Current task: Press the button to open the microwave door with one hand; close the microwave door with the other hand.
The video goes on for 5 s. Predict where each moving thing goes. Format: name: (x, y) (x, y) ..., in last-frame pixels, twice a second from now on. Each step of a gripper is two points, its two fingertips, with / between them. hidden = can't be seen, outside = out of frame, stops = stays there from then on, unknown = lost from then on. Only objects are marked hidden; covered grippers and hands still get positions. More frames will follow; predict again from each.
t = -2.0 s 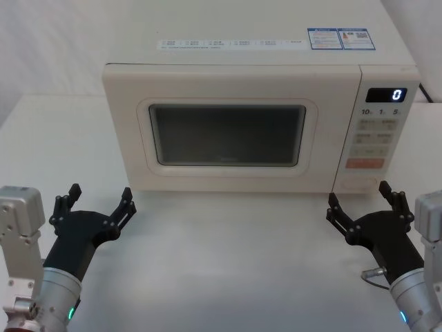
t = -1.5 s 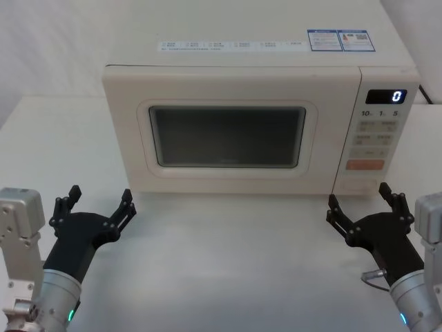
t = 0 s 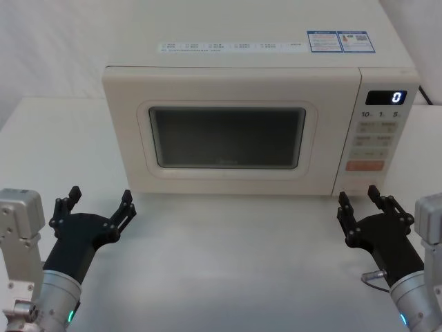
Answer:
right gripper: (343, 193)/(372, 186) (353, 192)/(365, 190) (358, 193)/(363, 192) (358, 194)/(363, 193) (352, 196)/(358, 196) (352, 194)/(358, 193) (353, 191)/(358, 190) (356, 187)/(362, 186) (358, 185)/(363, 184) (358, 183)/(364, 183) (357, 179)/(363, 178)

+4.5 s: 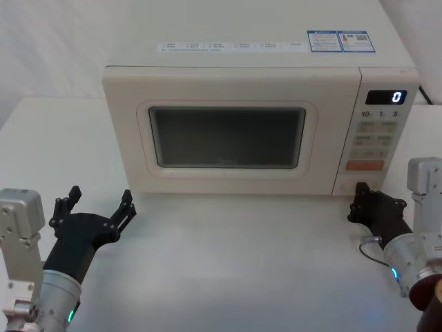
white microwave door: (232, 129) (232, 129) (232, 129) (200, 155) (169, 181) (137, 207) stops
right gripper: (358, 183)/(364, 183) (357, 179)/(363, 178) (355, 178)/(361, 177) (358, 181)/(364, 180) (361, 184)/(366, 183) (363, 187)/(369, 186) (368, 190)/(382, 187) (373, 194)/(394, 187) (375, 197)/(406, 188) (374, 201)/(416, 188) (373, 202)/(420, 188)

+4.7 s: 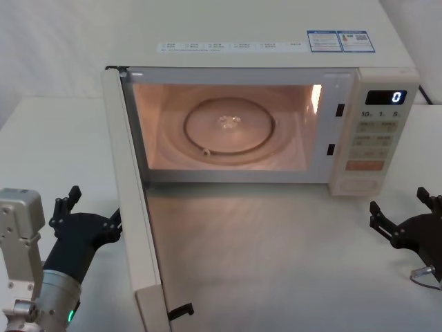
left gripper: (77, 187)/(128, 191) (77, 187)/(128, 190) (77, 186)/(128, 189) (77, 185)/(128, 189) (77, 186)/(128, 189) (77, 187)/(128, 191) (79, 188)/(126, 191) (89, 188)/(115, 190) (97, 190)/(105, 191) (98, 189)/(103, 190) (95, 182)/(100, 183)

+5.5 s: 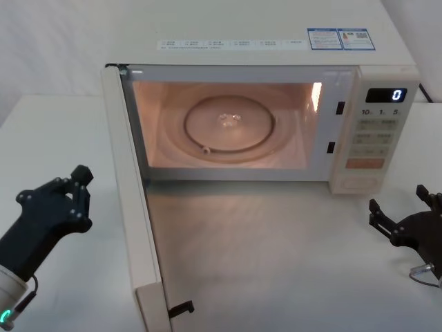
white microwave door: (137, 207) (149, 206) (197, 197) (219, 177) (225, 167) (227, 161) (229, 154) (230, 148) (231, 142) (232, 138) (232, 134)
left gripper: (82, 166)/(88, 169) (114, 161)/(120, 164) (156, 159)/(162, 162) (190, 143)/(196, 146) (195, 135)/(201, 138) (198, 127)/(204, 129) (208, 118)/(214, 121) (216, 109)/(221, 111) (220, 99)/(225, 102) (222, 98)/(228, 100) (225, 97)/(231, 99)

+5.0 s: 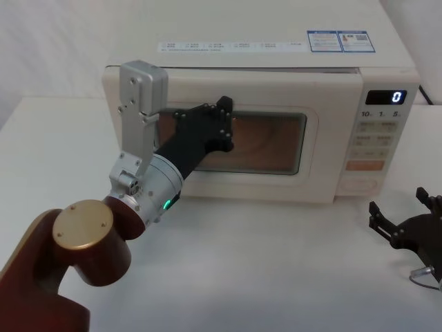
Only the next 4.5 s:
left gripper: (225, 97)/(231, 99) (225, 95)/(231, 97) (224, 93)/(229, 95) (221, 93)/(227, 95) (206, 98)/(212, 100) (180, 122)/(185, 124) (146, 149)/(158, 151) (121, 170)/(143, 172) (105, 188)/(145, 191) (100, 190)/(147, 193)

